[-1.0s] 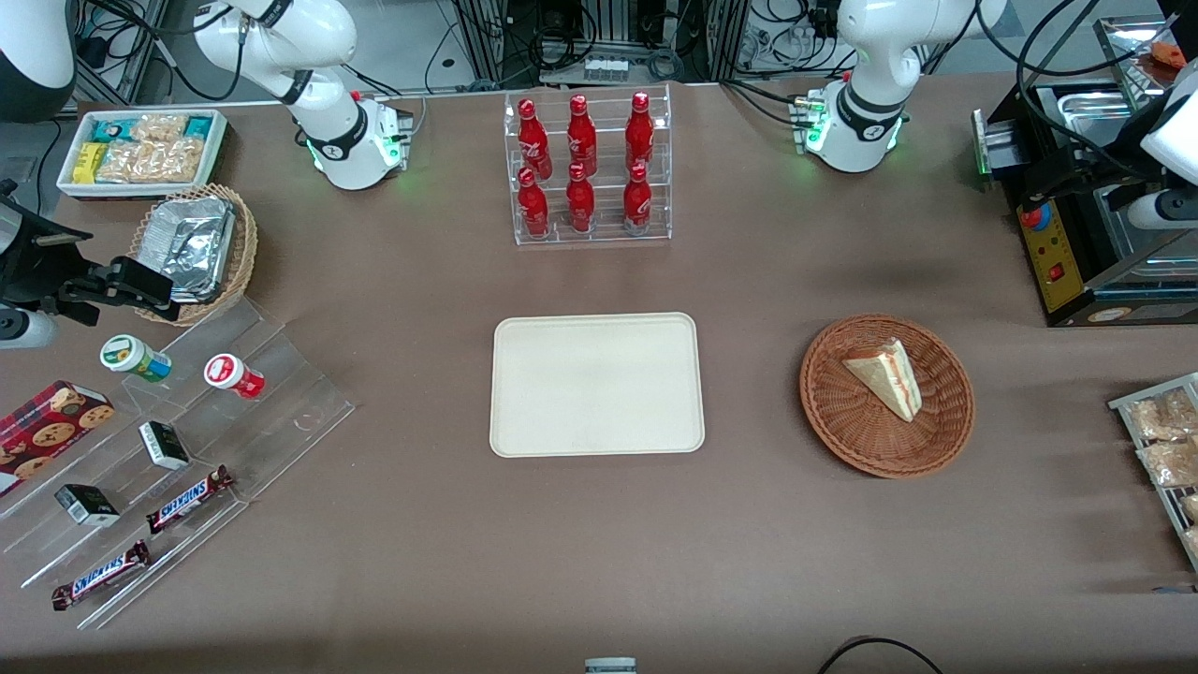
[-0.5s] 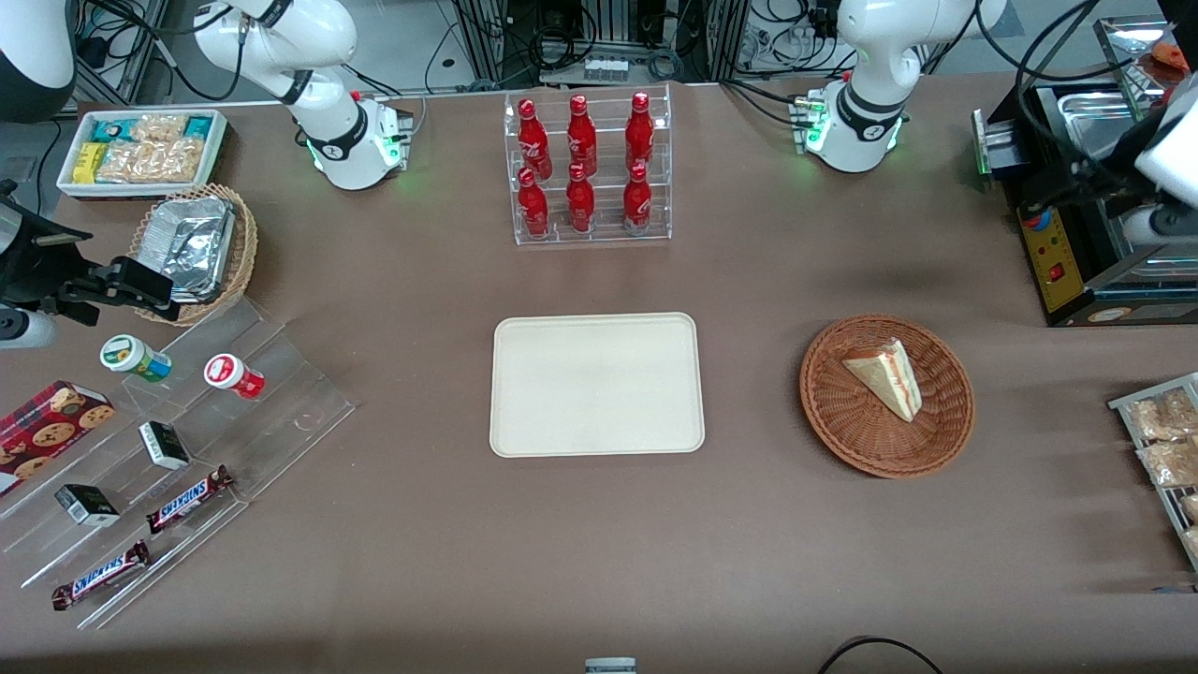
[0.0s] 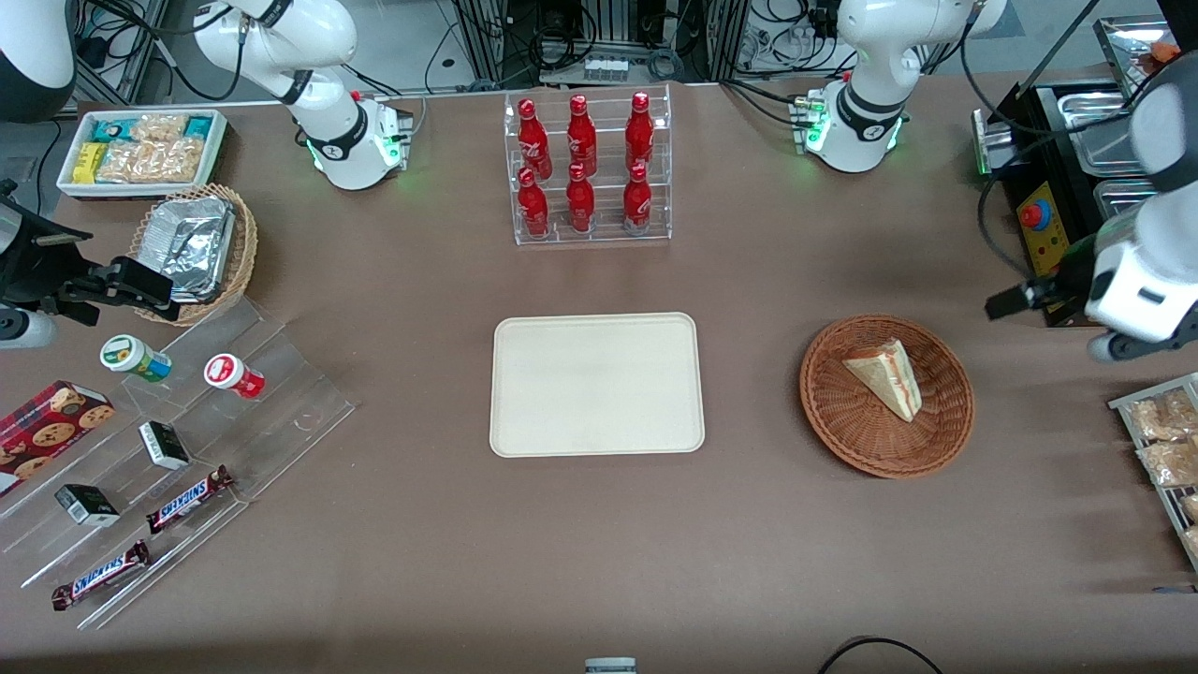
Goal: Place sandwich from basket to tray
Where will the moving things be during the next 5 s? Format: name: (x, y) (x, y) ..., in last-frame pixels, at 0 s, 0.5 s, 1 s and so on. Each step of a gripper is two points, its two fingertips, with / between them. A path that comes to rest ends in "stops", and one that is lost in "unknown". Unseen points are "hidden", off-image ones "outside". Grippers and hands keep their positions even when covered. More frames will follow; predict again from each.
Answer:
triangular sandwich: (885, 376) (885, 376) (885, 376) (885, 376) (885, 376) (887, 377) (894, 369) (795, 367) (653, 380) (598, 382) (595, 383)
gripper: (992, 310)/(1055, 290) (945, 373)/(983, 338) (908, 381)/(939, 344) (879, 386)/(910, 351) (874, 382)/(906, 347) (879, 375)/(897, 355) (894, 356)/(901, 349) (801, 336)/(809, 332) (647, 347)/(655, 345) (589, 356)/(597, 355) (585, 366)/(606, 365)

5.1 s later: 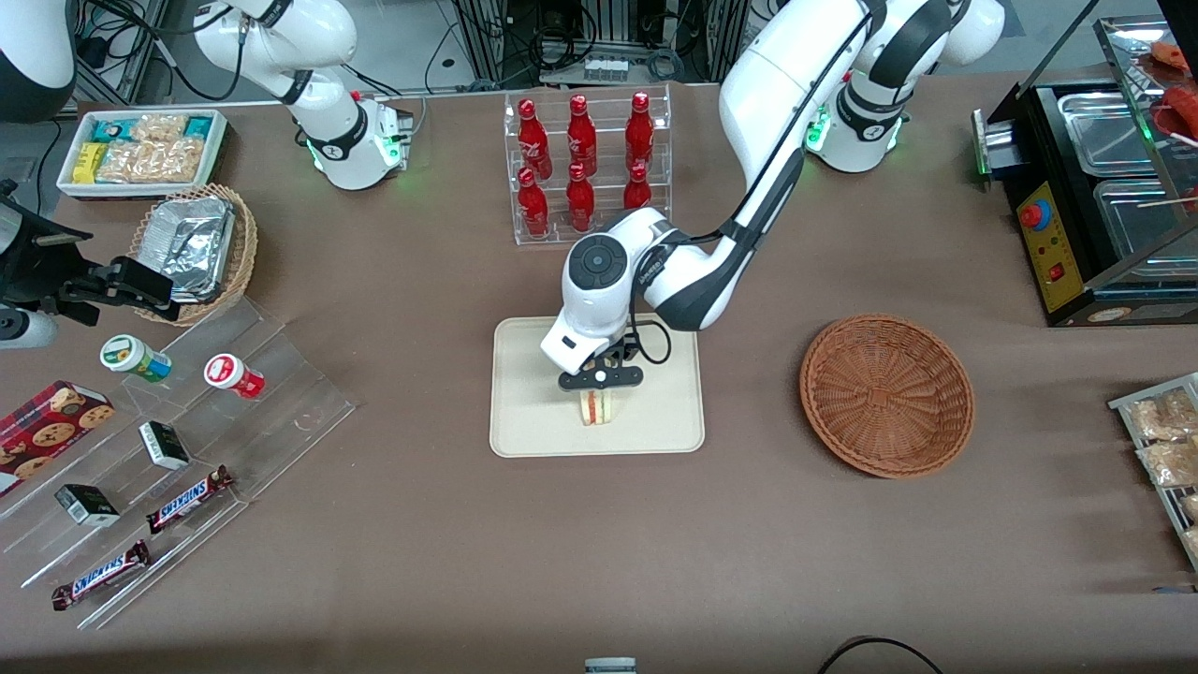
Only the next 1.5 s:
gripper: (581, 367)/(609, 365) (600, 356)/(656, 342) (782, 317)/(848, 293) (946, 260)/(1022, 251)

